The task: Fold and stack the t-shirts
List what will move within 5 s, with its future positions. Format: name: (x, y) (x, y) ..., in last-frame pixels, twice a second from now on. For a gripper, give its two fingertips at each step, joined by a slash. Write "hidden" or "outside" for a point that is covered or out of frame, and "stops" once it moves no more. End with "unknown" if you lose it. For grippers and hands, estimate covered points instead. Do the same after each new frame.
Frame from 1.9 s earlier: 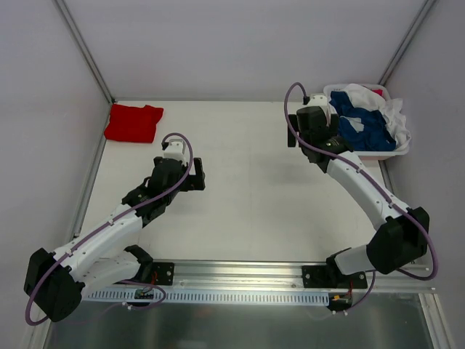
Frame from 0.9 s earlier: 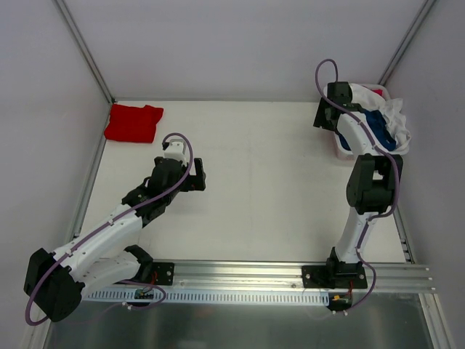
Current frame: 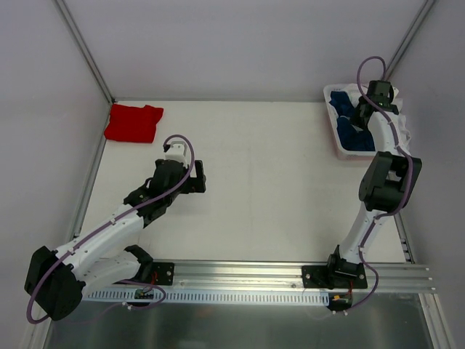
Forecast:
blue t-shirt with cartoon print: (361, 127) (361, 127) (361, 127) (361, 127) (361, 127) (360, 125) (361, 116) (359, 140) (355, 184) (328, 199) (296, 192)
robot's right gripper: (358, 125)/(372, 132) (369, 121)/(383, 127) (373, 125)/(382, 130) (369, 121)/(375, 124) (370, 119)/(370, 119) (365, 115)/(365, 115) (374, 69)/(374, 69) (397, 58)/(397, 58) (398, 94)/(398, 94) (348, 104)/(348, 104) (298, 113)/(298, 113)

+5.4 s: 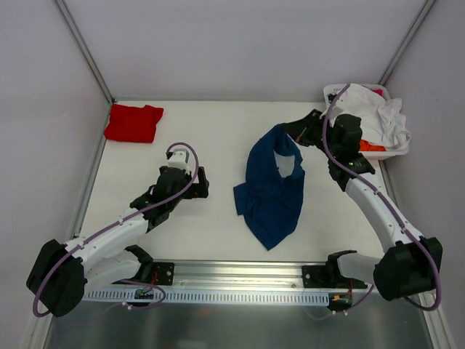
blue t-shirt with cartoon print: (272, 187) (272, 184) (274, 185) (274, 185) (274, 185) (274, 185) (274, 185) (274, 185) (274, 185) (270, 185) (256, 183)
robot's left gripper: (183, 181)/(208, 182) (189, 184)/(213, 186) (194, 192)/(218, 194) (220, 203)/(244, 209) (225, 203)/(242, 206) (231, 211)/(244, 212) (234, 212)/(245, 213) (237, 208)/(245, 209) (239, 206)/(240, 207) (223, 183)/(224, 183) (188, 166)/(189, 166)
robot's right gripper: (284, 125)/(284, 125) (286, 114)/(286, 114) (293, 114)/(296, 115) (296, 128)/(302, 130) (298, 123)/(304, 126) (300, 123)/(305, 126) (301, 121)/(306, 124) (300, 121)/(304, 123) (300, 123)/(304, 125) (302, 126)/(307, 129) (305, 133)/(310, 136)

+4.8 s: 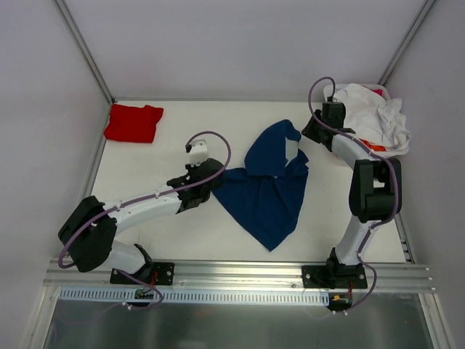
blue t-shirt with cartoon print: (267, 186) (245, 179) (221, 175) (219, 175) (219, 175) (219, 175) (219, 175) (220, 175) (223, 175) (233, 178) (243, 179)
robot's left gripper: (205, 172)/(206, 172) (170, 157)/(171, 157) (153, 143)/(153, 143) (147, 143)/(166, 134) (172, 168)/(193, 159) (176, 194)/(197, 185) (180, 197)/(200, 188) stops
robot's right gripper: (304, 132)/(308, 134) (305, 133)/(310, 135) (302, 135)/(307, 138) (299, 138)/(304, 140) (293, 149)/(298, 151) (286, 170)/(290, 172) (278, 168)/(283, 170) (278, 166)/(280, 167) (284, 171)/(284, 171) (308, 158)/(308, 158) (337, 170)/(337, 170)

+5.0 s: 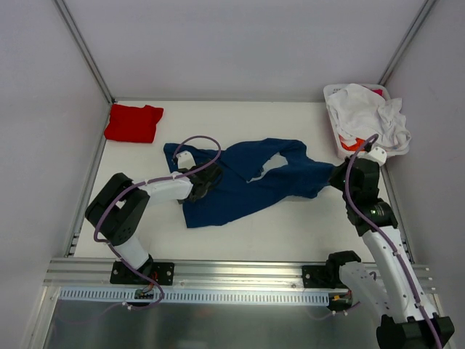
blue t-shirt with cartoon print: (242, 179) (248, 183) (253, 186) stops
robot's right gripper: (335, 169)/(335, 169) (347, 174)/(353, 178) (312, 175)/(317, 177) (270, 174)/(275, 174) (264, 171)/(267, 174) (255, 182)/(258, 185) (250, 185)/(254, 188) (252, 189)/(256, 193) (250, 188)/(254, 192) (250, 186)/(250, 186) (258, 164)/(258, 164)

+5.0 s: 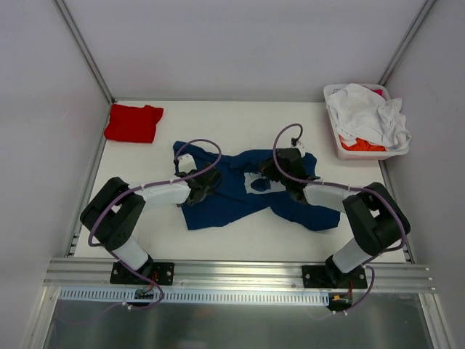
blue t-shirt with cartoon print: (256, 187) (259, 183) (259, 180) (260, 177) (261, 177) (262, 178) (262, 178) (262, 178) (263, 178) (265, 176) (265, 173)
robot's left gripper: (181, 199)/(202, 191) (182, 199)/(202, 191) (183, 199)/(204, 192) (185, 199)/(205, 193) (188, 201)/(210, 196) (188, 209)/(212, 205) (183, 221)/(208, 218) (194, 221)/(219, 218) (194, 231)/(219, 229) (187, 237)/(213, 235) (184, 240)/(210, 237)
robot's right gripper: (258, 164)/(258, 164) (279, 131)/(279, 131) (294, 114)/(294, 114) (303, 106)/(303, 106) (302, 107)/(309, 114) (298, 116)/(306, 122) (285, 138)/(294, 144) (280, 140)/(288, 145) (280, 138)/(288, 144) (287, 132)/(294, 138) (287, 127)/(294, 134)

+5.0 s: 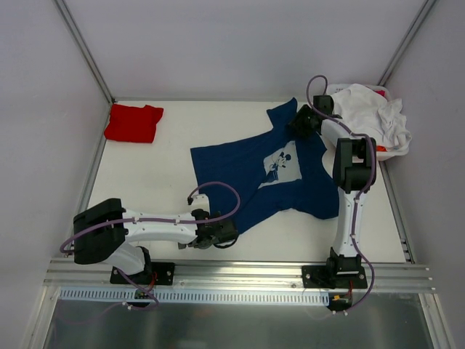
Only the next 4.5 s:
robot's left gripper: (184, 240)/(211, 237) (184, 226)/(212, 222) (177, 197)/(199, 191) (186, 181)/(207, 176) (183, 159)/(200, 153) (187, 154)/(198, 150) (192, 151)/(194, 150) (187, 152)/(193, 150) (186, 151)/(192, 149) (180, 153)/(188, 151)
robot's right gripper: (287, 127)/(294, 134) (291, 127)/(299, 133) (296, 116)/(306, 121) (301, 145)/(312, 148) (291, 174)/(301, 178) stops

